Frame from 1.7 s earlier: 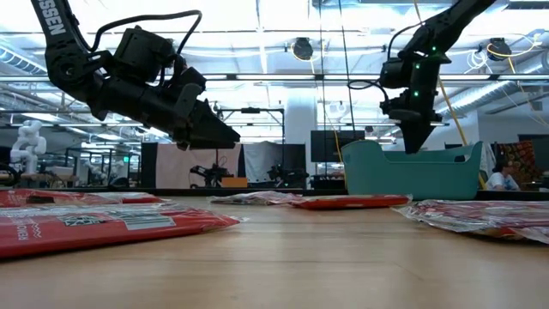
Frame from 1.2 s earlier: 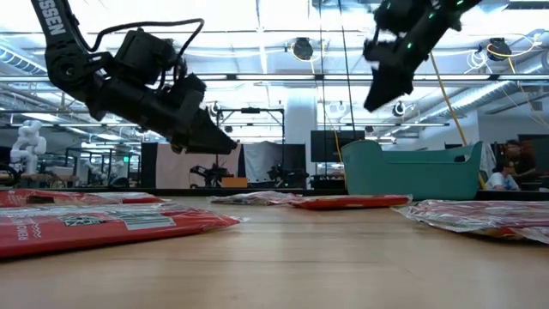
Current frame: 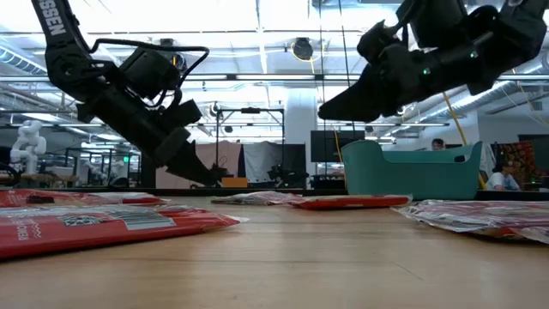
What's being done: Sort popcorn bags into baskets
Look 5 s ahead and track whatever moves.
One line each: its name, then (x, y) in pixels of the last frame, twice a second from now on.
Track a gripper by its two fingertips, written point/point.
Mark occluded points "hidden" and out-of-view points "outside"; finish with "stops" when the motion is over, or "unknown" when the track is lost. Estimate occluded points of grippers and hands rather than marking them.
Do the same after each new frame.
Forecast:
red popcorn bag: (256, 198) (262, 198) (267, 197) (275, 182) (282, 167) (285, 160) (285, 157) (286, 150) (288, 142) (286, 136) (276, 117)
robot's left gripper: (210, 185)/(215, 186) (219, 202)/(224, 205) (236, 196)/(236, 197) (248, 141)/(248, 141) (251, 132)/(251, 132) (254, 124)/(254, 123) (254, 124)/(254, 123) (256, 61)/(257, 46) (264, 86)/(266, 77) (265, 113)/(266, 109) (264, 86)/(264, 85)
robot's right gripper: (320, 111)/(319, 116) (314, 131)/(314, 135) (311, 125)/(313, 130) (302, 124)/(308, 121) (299, 132)/(305, 127) (298, 155)/(302, 149) (289, 156)/(290, 155) (292, 126)/(292, 127) (290, 120)/(290, 122) (286, 116)/(286, 117) (286, 103)/(286, 104)

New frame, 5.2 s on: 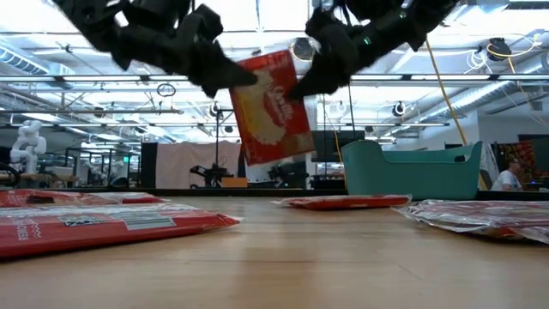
red popcorn bag: (271, 108) (247, 90) (236, 57) (249, 48) (257, 46) (281, 59) (329, 65) (361, 79) (383, 115) (400, 141) hidden
robot's left gripper: (256, 82)/(256, 81) (223, 68)/(223, 67) (209, 38)/(209, 37) (219, 25)/(218, 24) (233, 31)/(233, 29) (239, 58)/(236, 44) (237, 103)/(238, 88) (239, 93)/(236, 79) (236, 95)/(231, 81) stops
robot's right gripper: (288, 102)/(288, 103) (296, 119)/(298, 123) (288, 79)/(291, 87) (286, 59)/(287, 66) (286, 60)/(286, 62) (309, 68)/(310, 68) (367, 63)/(367, 64) (385, 65)/(385, 66) (407, 104)/(407, 104) (414, 131)/(414, 132) (412, 145)/(413, 147)

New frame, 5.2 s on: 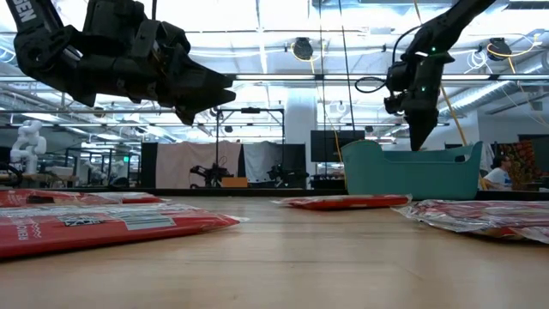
red popcorn bag: (118, 198) (118, 198) (118, 198) (118, 198) (118, 198) (118, 198) (118, 198) (118, 198) (118, 198) (116, 197) (138, 186)
red popcorn bag: (41, 199) (41, 199) (41, 199) (41, 199) (41, 199) (41, 199) (41, 199) (54, 199) stops
robot's left gripper: (237, 96)/(233, 84) (236, 97)/(232, 85) (232, 120)/(231, 110) (222, 153)/(223, 148) (177, 186)/(177, 190) (141, 184)/(150, 191) (69, 183)/(71, 193) (32, 182)/(15, 195) (57, 189)/(32, 212) (87, 199)/(86, 201) (134, 168)/(134, 168)
robot's right gripper: (413, 149)/(415, 149) (388, 136)/(391, 137) (378, 105)/(378, 110) (370, 111)/(369, 117) (361, 133)/(359, 137) (347, 136)/(346, 139) (344, 133)/(343, 135) (340, 121)/(339, 125) (341, 123)/(339, 126) (341, 121)/(339, 125) (316, 87)/(315, 94)

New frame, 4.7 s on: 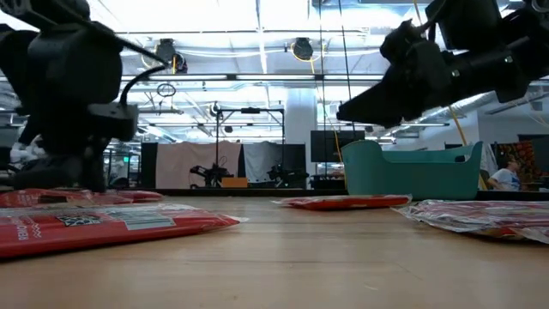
red popcorn bag: (115, 197) (154, 179) (173, 168) (189, 157) (208, 147) (227, 137) (264, 141) (276, 145) (273, 139) (266, 116) (259, 88)
robot's left gripper: (104, 192)/(104, 192) (150, 158)/(150, 158) (167, 126)/(167, 126) (174, 123)/(174, 123) (185, 115)/(185, 115) (198, 87)/(198, 91) (240, 45)/(244, 41) (268, 96)/(269, 95) (271, 100)/(271, 100) (236, 69)/(236, 69) (213, 52)/(213, 51)
robot's right gripper: (339, 111)/(337, 117) (281, 86)/(283, 90) (218, 128)/(223, 125) (214, 140)/(219, 135) (212, 154)/(216, 149) (233, 134)/(233, 134) (278, 120)/(278, 120) (289, 131)/(289, 132) (286, 124)/(286, 125) (310, 110)/(310, 112) (310, 93)/(311, 97)

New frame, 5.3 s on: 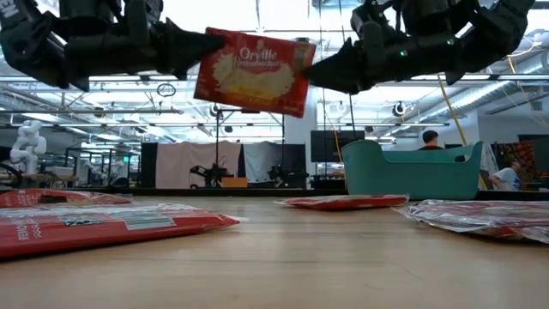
red popcorn bag: (255, 72) (282, 78) (314, 82) (351, 86) (382, 93) (389, 113) (397, 134) (403, 151) hidden hidden hidden
robot's left gripper: (226, 42)/(226, 41) (251, 34)/(250, 32) (251, 67)/(253, 63) (250, 88)/(253, 82) (251, 86)/(253, 80) (251, 86)/(253, 80) (251, 84)/(253, 77) (251, 87)/(253, 80) (250, 94)/(252, 87) (250, 94)/(252, 88) (245, 116)/(247, 111)
robot's right gripper: (302, 73)/(303, 79) (301, 56)/(301, 58) (345, 74)/(345, 74) (360, 70)/(360, 70) (378, 75)/(379, 76) (386, 102)/(387, 103) (391, 133)/(392, 134) (391, 141)/(401, 144) (385, 133)/(397, 136) (384, 126)/(395, 128) (358, 100)/(362, 107)

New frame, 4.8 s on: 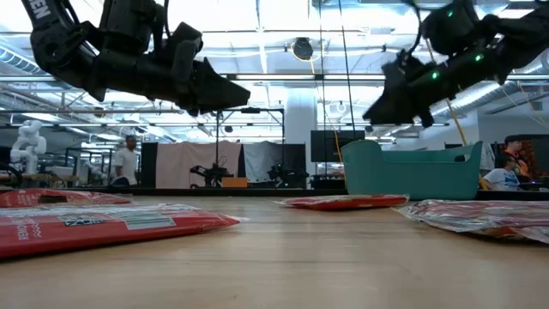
red popcorn bag: (346, 203) (346, 203) (346, 203) (352, 202) (356, 202) (357, 202) (356, 202) (357, 202) (355, 201) (357, 181) (350, 168)
robot's left gripper: (249, 102)/(251, 96) (233, 136)/(232, 133) (252, 134)/(256, 130) (291, 191)/(299, 195) (303, 209)/(304, 211) (271, 190)/(271, 191) (293, 169)/(294, 178) (292, 197)/(295, 207) (292, 201)/(292, 201) (299, 156)/(299, 156) (300, 111)/(300, 111)
robot's right gripper: (363, 116)/(369, 121) (366, 91)/(368, 98) (365, 99)/(366, 106) (384, 105)/(380, 115) (391, 113)/(387, 121) (384, 129)/(385, 134) (386, 147)/(388, 150) (393, 155)/(393, 158) (388, 146)/(388, 150) (348, 111)/(352, 116) (326, 101)/(328, 108)

